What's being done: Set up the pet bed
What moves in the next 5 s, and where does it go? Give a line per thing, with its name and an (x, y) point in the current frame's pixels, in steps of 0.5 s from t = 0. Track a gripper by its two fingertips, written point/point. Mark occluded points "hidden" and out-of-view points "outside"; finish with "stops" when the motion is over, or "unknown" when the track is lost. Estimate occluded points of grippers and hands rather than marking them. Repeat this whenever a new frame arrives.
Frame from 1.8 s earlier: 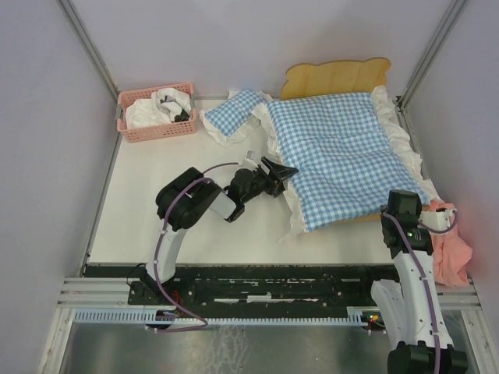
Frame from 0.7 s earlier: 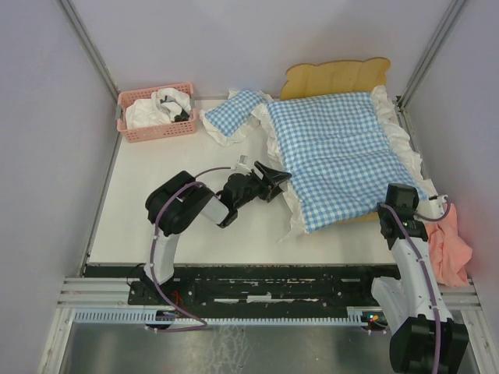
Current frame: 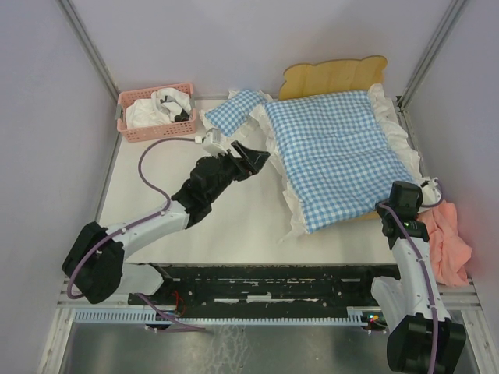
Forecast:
wooden pet bed frame: (342, 150) (318, 157) (306, 161) (304, 163) (300, 163) (292, 161) (287, 153) (290, 150) (296, 150) (311, 147) (314, 145)
blue gingham ruffled mattress: (342, 160) (322, 168) (307, 174) (305, 176) (302, 177) (298, 171) (297, 162) (298, 157) (304, 157) (317, 154) (321, 152)
small blue gingham pillow: (234, 115) (233, 115) (232, 115) (232, 115) (232, 115) (227, 116) (221, 117) stops
robot's left gripper: (253, 159)/(267, 153) (226, 132)/(242, 129) (223, 103)/(239, 104) (241, 92)/(244, 93) (237, 105)/(237, 105) (219, 122)/(219, 122) (210, 134)/(210, 134) (207, 140)/(215, 140) (212, 147)/(221, 146) (229, 148)/(236, 148) (216, 153)/(234, 154)
robot's right gripper: (382, 205)/(386, 210) (374, 210)/(379, 214) (368, 210)/(373, 214) (367, 210)/(372, 213) (375, 205)/(380, 207) (379, 175)/(379, 175) (372, 149)/(372, 149) (364, 140)/(374, 145) (371, 135)/(396, 148) (325, 142)/(351, 144) (270, 190)/(286, 171)

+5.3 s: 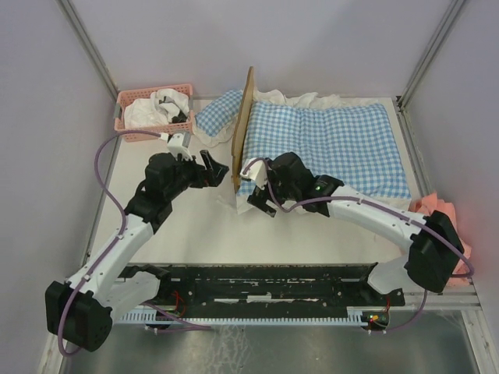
robot's left gripper: (206, 167)/(227, 168) (210, 184)/(227, 187) (220, 185)/(231, 191) (235, 180)/(242, 187) (244, 175)/(251, 181) (249, 176)/(255, 182) (254, 174)/(256, 176) (255, 171)/(255, 171) (254, 168)/(254, 168) (247, 154)/(247, 154) (251, 154)/(251, 155)
robot's right gripper: (259, 203)/(269, 180) (258, 177)/(259, 175) (260, 162)/(260, 162) (263, 158)/(264, 158) (268, 154)/(269, 154) (269, 153)/(269, 153) (269, 154)/(269, 153) (275, 152)/(275, 152) (278, 153)/(278, 153) (281, 152)/(281, 152) (283, 151)/(283, 151)

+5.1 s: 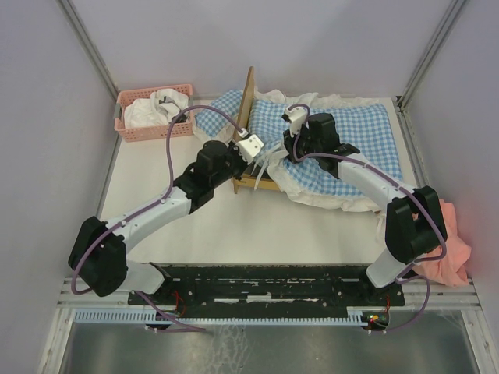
robot's left gripper: (251, 155)/(252, 156) (255, 161)/(257, 164) (254, 163)/(256, 166) (247, 174)/(250, 177) (247, 178)/(252, 182) (251, 162)/(255, 165) (256, 161)/(260, 166) (265, 163)/(265, 163) (260, 169)/(260, 169) stops
robot's right gripper: (283, 151)/(283, 151) (281, 152)/(281, 152) (277, 156)/(277, 155) (273, 162)/(273, 162) (275, 163)/(275, 162) (285, 157)/(285, 156) stops

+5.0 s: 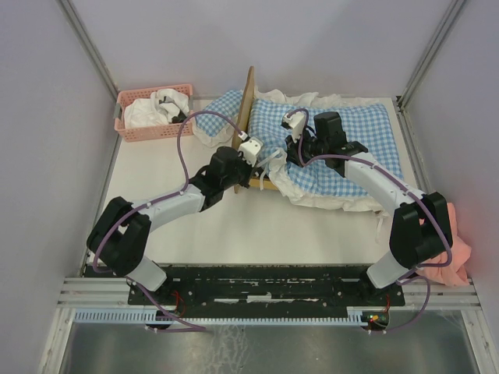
robot's left gripper: (256, 169)/(256, 169) (260, 166)/(260, 166) (258, 169)/(258, 169) (250, 174)/(256, 177) (241, 192)/(247, 195) (242, 191)/(247, 194) (244, 190)/(251, 193) (245, 188)/(253, 192) (246, 183)/(256, 187) (247, 188)/(247, 188) (245, 193)/(245, 193)
robot's right gripper: (285, 156)/(286, 156) (287, 155)/(288, 154) (284, 158)/(284, 158) (282, 164)/(283, 163) (275, 168)/(275, 167) (272, 171)/(273, 171) (273, 171)/(274, 170) (274, 170)/(274, 169) (274, 170)/(275, 169) (272, 173)/(274, 169) (270, 178)/(275, 167)

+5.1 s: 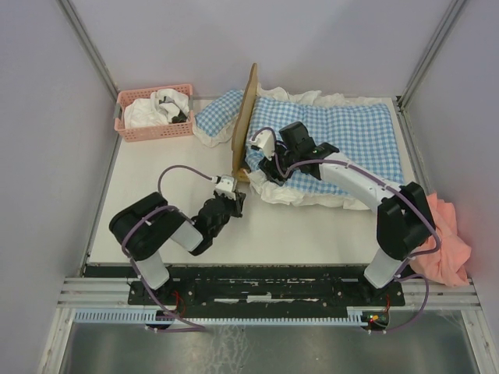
wooden pet bed frame: (315, 143) (315, 143) (315, 143) (315, 143) (316, 141) (319, 135) (320, 133) (320, 132) (320, 132) (321, 130) (321, 127)
blue gingham ruffled mattress: (324, 149) (323, 150) (322, 150) (322, 150) (323, 148) (328, 140) (329, 138) (330, 137) (330, 137) (330, 134) (331, 130)
robot's left gripper: (243, 193)/(245, 193) (226, 171)/(238, 172) (223, 157)/(238, 157) (228, 153)/(240, 153) (236, 148)/(236, 148) (239, 139)/(239, 139) stops
robot's right gripper: (269, 179)/(276, 167) (270, 184)/(283, 169) (277, 188)/(294, 177) (271, 205)/(286, 197) (259, 209)/(272, 203) (259, 203)/(272, 201) (252, 179)/(268, 175) (259, 171)/(259, 171) (261, 185)/(261, 185) (259, 183)/(265, 180) (257, 183)/(267, 185)

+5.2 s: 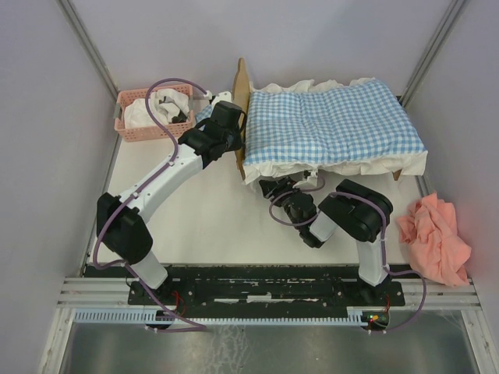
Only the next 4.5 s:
robot's right gripper: (261, 180)/(269, 184) (265, 171)/(269, 177) (270, 165)/(269, 174) (274, 167)/(271, 175) (270, 162)/(266, 171) (262, 167)/(259, 174) (265, 165)/(261, 173) (265, 164)/(262, 171) (267, 173)/(267, 173) (266, 173)/(263, 180)

